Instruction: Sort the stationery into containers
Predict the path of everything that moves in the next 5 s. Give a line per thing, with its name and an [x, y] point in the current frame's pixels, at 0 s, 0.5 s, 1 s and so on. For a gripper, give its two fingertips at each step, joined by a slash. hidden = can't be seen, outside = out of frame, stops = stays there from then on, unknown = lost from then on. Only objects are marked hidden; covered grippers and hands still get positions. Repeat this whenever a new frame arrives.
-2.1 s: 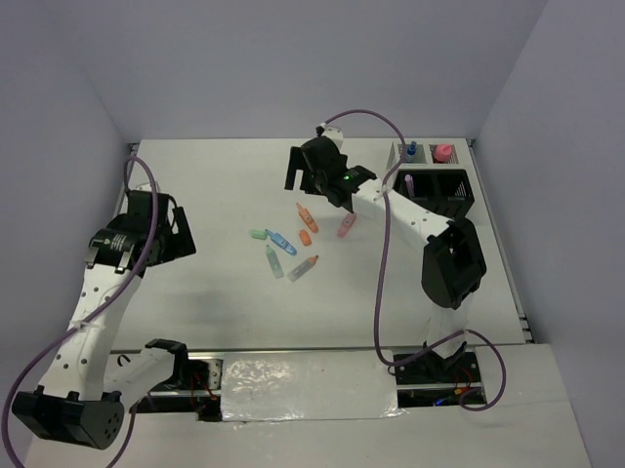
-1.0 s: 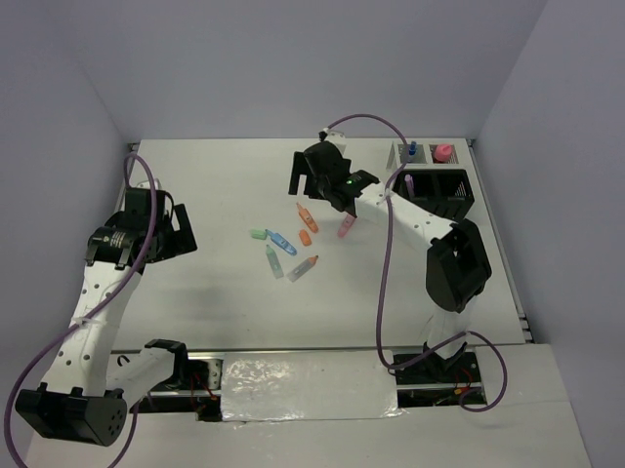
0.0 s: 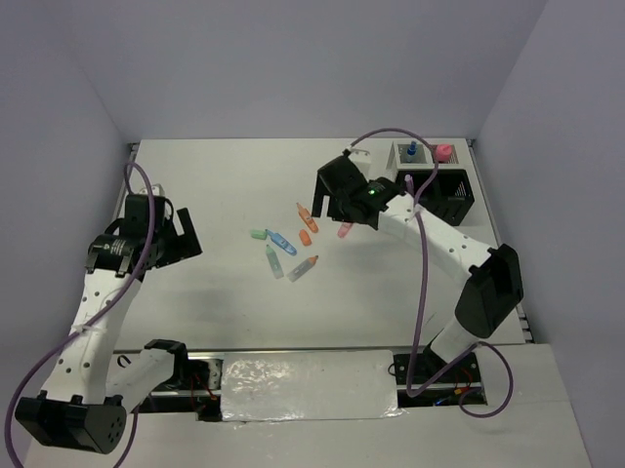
gray highlighter with orange tip: [303, 268] [303, 268] [303, 268] [303, 268] [303, 268] hidden hidden hidden hidden hidden [350, 236]
robot's left gripper: [160, 258]/[195, 247] [179, 250]/[212, 239] [186, 248]/[219, 239] [190, 249]/[222, 241] [193, 249]/[225, 242] [194, 250]/[226, 243] [196, 247]/[228, 240] [206, 250]/[236, 239] [204, 250]/[233, 239] [201, 240]/[232, 231] [242, 219]/[271, 212]
robot's right gripper: [321, 211]/[355, 215] [309, 243]/[339, 253] [295, 251]/[318, 262] [291, 260]/[313, 271] [295, 266]/[314, 276] [307, 274]/[316, 278] [321, 275]/[329, 277] [317, 259]/[325, 258] [311, 246]/[319, 245] [318, 241]/[326, 239] [349, 249]/[358, 248]

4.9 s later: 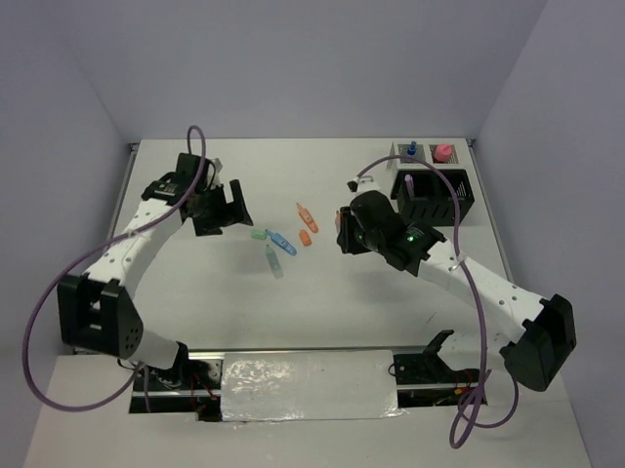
gray highlighter with orange tip: [341, 231] [374, 250] [376, 252] [375, 252] [372, 251] [368, 251] [364, 253] [365, 254] [365, 254] [365, 254] [369, 250]
small orange cap: [305, 237] [305, 237] [305, 237] [305, 237] [305, 237] [305, 237] [305, 237] [305, 237] [305, 237] [306, 238] [311, 250]
robot's left gripper: [222, 231]/[251, 223] [281, 209]/[311, 204] [291, 231]/[315, 227] [294, 236]/[314, 232] [295, 235]/[317, 231] [271, 207]/[301, 200] [276, 216]/[306, 211] [296, 236]/[320, 232] [297, 240]/[315, 236] [301, 240]/[311, 238] [302, 244]/[310, 244]
robot's right gripper: [340, 240]/[349, 239] [370, 257]/[379, 257] [374, 259]/[383, 259] [373, 259]/[382, 258] [370, 258]/[379, 257] [367, 260]/[376, 258] stops

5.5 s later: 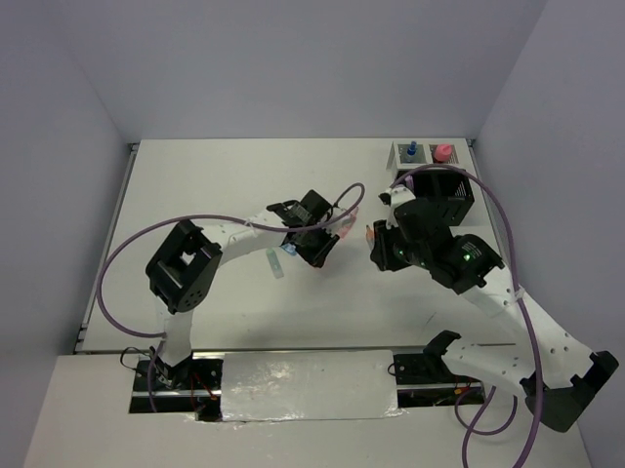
gray highlighter with orange tip: [374, 247] [386, 231] [398, 217] [398, 228] [397, 243] [405, 265] [408, 282] [405, 283] [401, 280] [400, 276] [399, 274]
small orange cap: [316, 262] [315, 278] [314, 293] [314, 293] [314, 293] [314, 293] hidden [314, 293] stops
robot's left gripper: [316, 260]/[322, 265] [311, 279]/[322, 298] [311, 244]/[332, 266] [285, 242]/[320, 233] [286, 283]/[307, 256] [312, 301]/[335, 277] [318, 299]/[341, 278] [310, 296]/[331, 276] [311, 287]/[331, 266] [303, 289]/[327, 272] [300, 298]/[325, 284]
robot's right gripper: [373, 256]/[382, 253] [384, 244]/[393, 242] [394, 224]/[404, 222] [406, 226]/[415, 225] [395, 246]/[404, 245] [401, 273]/[409, 271] [404, 290]/[413, 288] [401, 290]/[410, 288] [397, 287]/[406, 285] [396, 283]/[404, 282] [395, 282]/[403, 281]

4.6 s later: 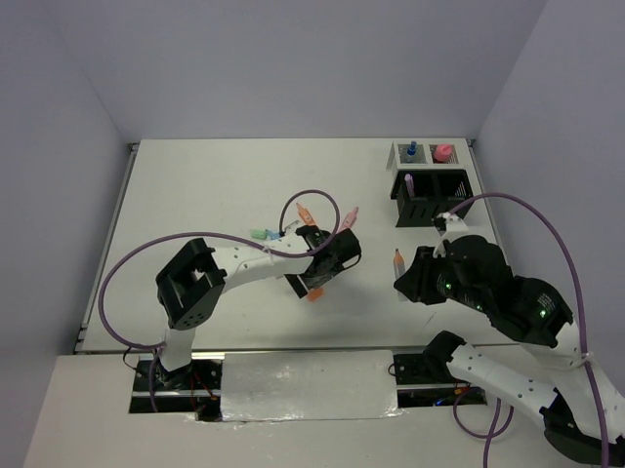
gray highlighter with orange tip: [400, 275] [399, 274] [399, 275] [400, 274] [402, 271] [402, 269] [403, 267] [398, 277] [397, 281] [397, 283] [392, 289]
small orange cap: [314, 293] [314, 293] [314, 294] [314, 295] hidden hidden [315, 286] [315, 286] [315, 286] [315, 286] [319, 282]
robot's left gripper: [304, 290]/[328, 274] [300, 298]/[325, 284] [301, 301]/[323, 289] [304, 298]/[322, 293] [308, 283]/[324, 292] [305, 268]/[332, 284] [315, 273]/[345, 259] [302, 295]/[323, 273] [308, 296]/[326, 276] [306, 294]/[318, 281] [314, 287]/[320, 281]
robot's right gripper: [396, 282]/[404, 281] [395, 282]/[403, 282] [395, 282]/[403, 282] [395, 281]/[404, 281] [397, 278]/[405, 278] [398, 276]/[407, 276] [398, 273]/[407, 272] [395, 285]/[403, 283] [395, 289]/[403, 287] [395, 291]/[402, 288] [390, 296]/[397, 293]

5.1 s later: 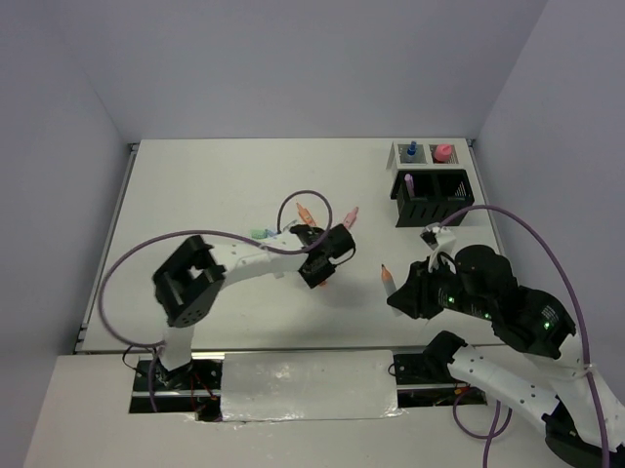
gray highlighter with orange tip: [391, 290] [328, 254] [316, 243] [314, 233] [311, 232] [312, 229] [315, 228] [315, 231] [315, 227] [312, 223] [311, 211]
small orange cap: [319, 281] [300, 158] [304, 165] [307, 182] [309, 184] [309, 185] [308, 182] [305, 179] stops
robot's left gripper: [315, 281]/[322, 275] [301, 155]/[305, 155] [306, 157]/[305, 161] [312, 180]/[311, 184] stops
robot's right gripper: [388, 298]/[395, 295] [326, 265]/[330, 263] [315, 254]/[316, 251] [312, 243]/[314, 238] [309, 240]/[311, 235] [310, 237]/[312, 232] [313, 236]/[315, 231] [313, 240]/[315, 235] [313, 234]/[315, 230] [312, 234]/[313, 230] [311, 217]/[311, 213]

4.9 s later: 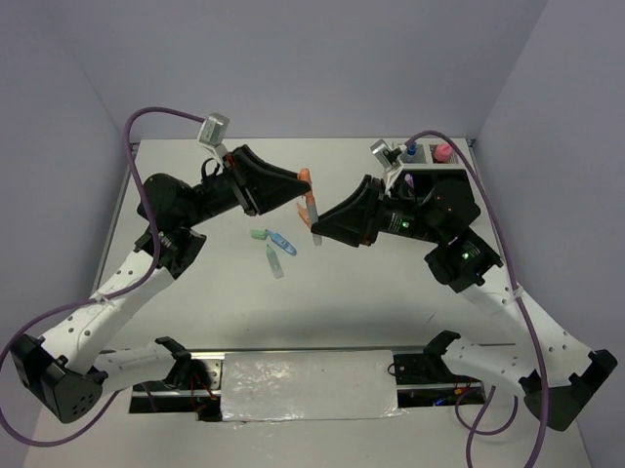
gray highlighter with orange tip: [312, 214] [308, 201] [308, 195] [309, 190] [311, 191] [314, 192] [315, 194] [315, 198] [313, 195] [306, 175] [301, 151]
small orange cap: [305, 181] [300, 170] [301, 165] [303, 162] [306, 162] [310, 162] [311, 164] [311, 169] [304, 167] [283, 152] [270, 143]
robot's left gripper: [310, 181]/[310, 185] [306, 170]/[305, 174] [308, 177]/[310, 188] [312, 175]/[313, 186] [314, 178]/[313, 184] [320, 181]/[320, 186] [318, 170]/[321, 186] [311, 150]/[318, 167] [318, 164]/[319, 168] [305, 154]/[307, 158] [333, 203]/[335, 207]
robot's right gripper: [312, 223]/[313, 218] [307, 208]/[307, 202] [309, 196]/[311, 190] [308, 202]/[309, 195] [308, 203]/[308, 196] [307, 206]/[306, 194] [303, 204]/[303, 197] [303, 208]/[303, 201] [304, 212]/[303, 205] [295, 192]/[294, 186] [288, 132]/[286, 126]

